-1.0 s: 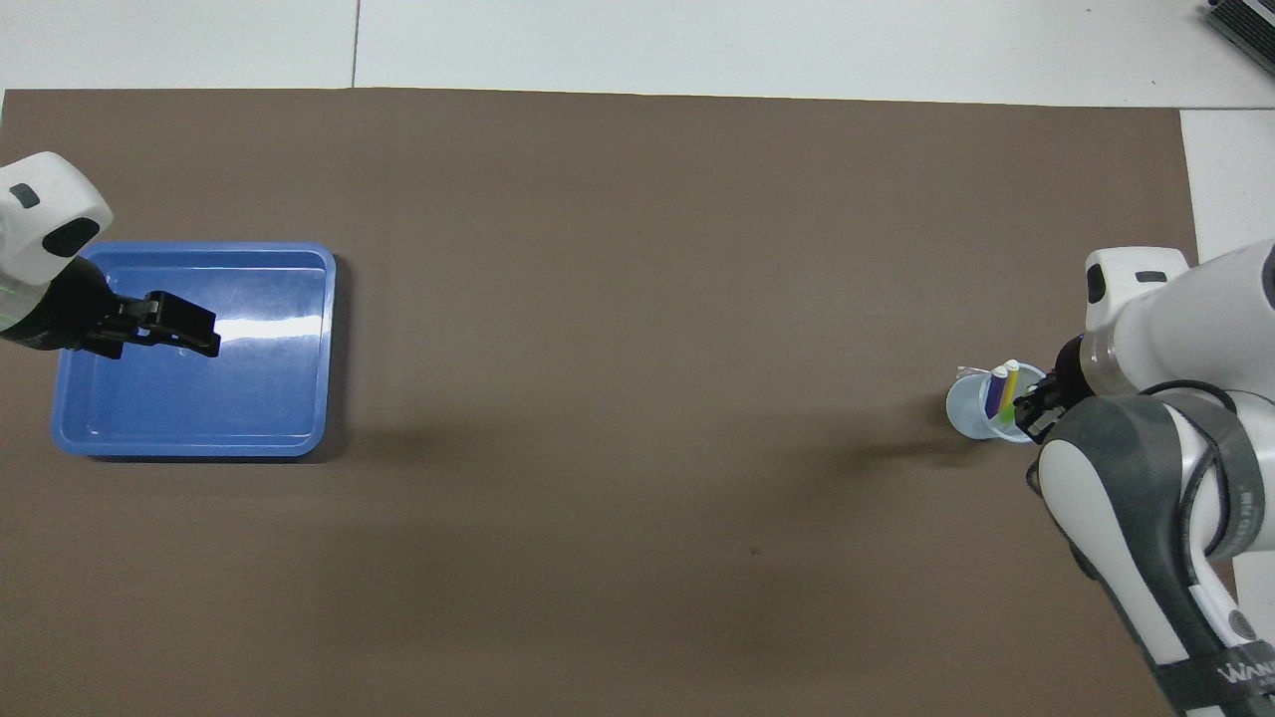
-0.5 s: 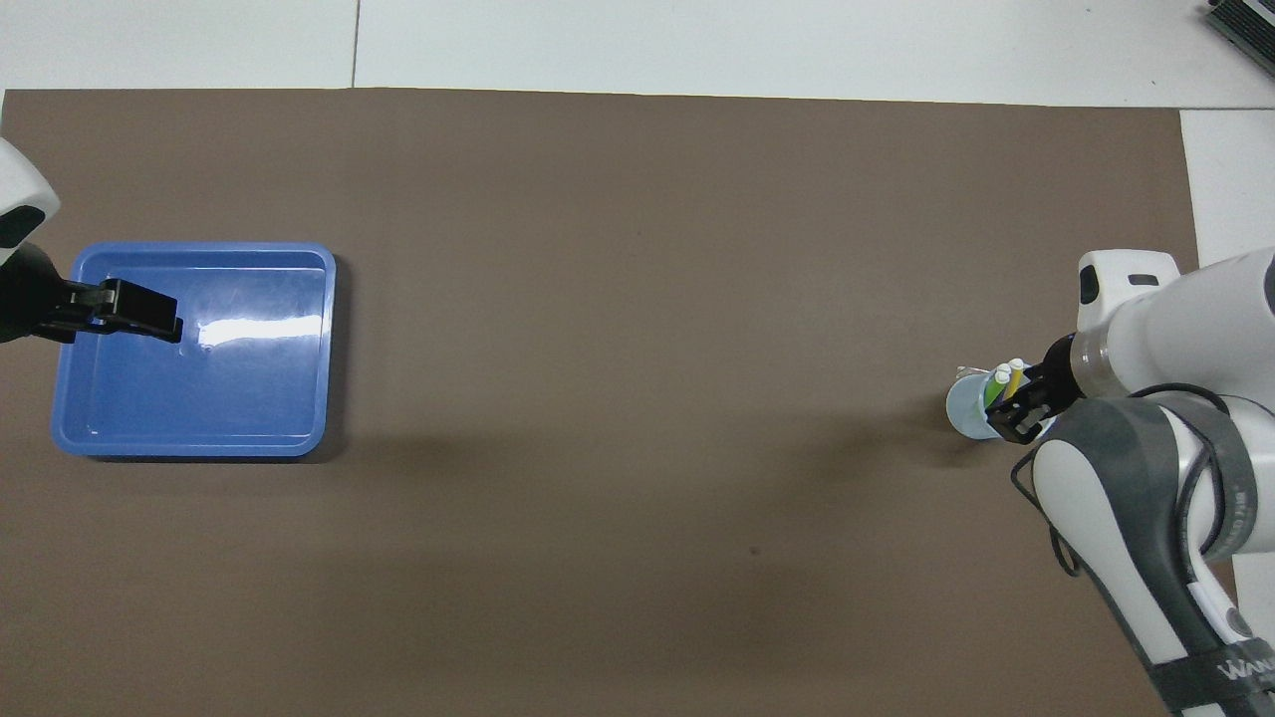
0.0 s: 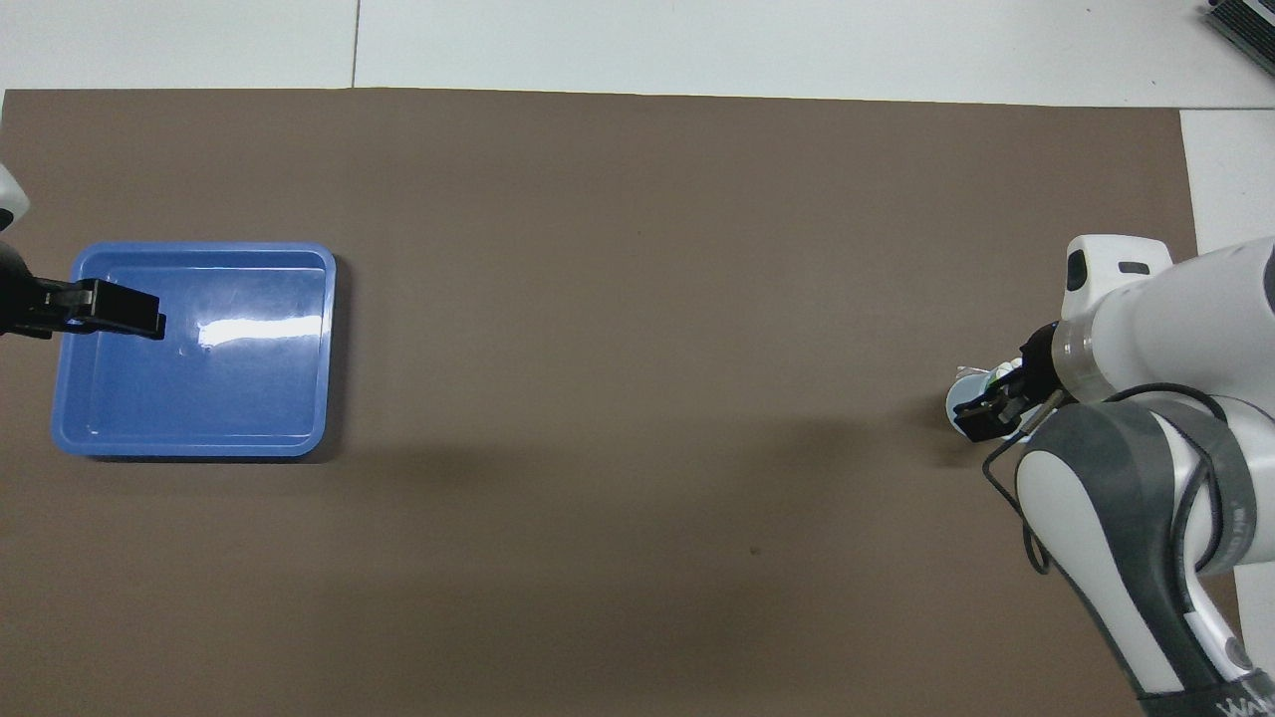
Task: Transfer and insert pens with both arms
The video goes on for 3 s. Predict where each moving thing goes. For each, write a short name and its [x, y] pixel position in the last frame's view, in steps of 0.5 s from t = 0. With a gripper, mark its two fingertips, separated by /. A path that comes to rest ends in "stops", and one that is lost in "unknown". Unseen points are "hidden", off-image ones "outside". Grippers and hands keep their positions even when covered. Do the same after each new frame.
robot's left gripper: [144, 325]/[35, 325] [135, 333]/[22, 332] [147, 333]/[33, 335] [122, 333]/[9, 339] stops
robot's right gripper: [1027, 357]/[959, 409] [1045, 342]/[971, 390] [1025, 322]/[946, 369] [1049, 322]/[967, 362] [1070, 316]/[985, 355] [1090, 324]/[998, 353] [1120, 324]/[1026, 348]

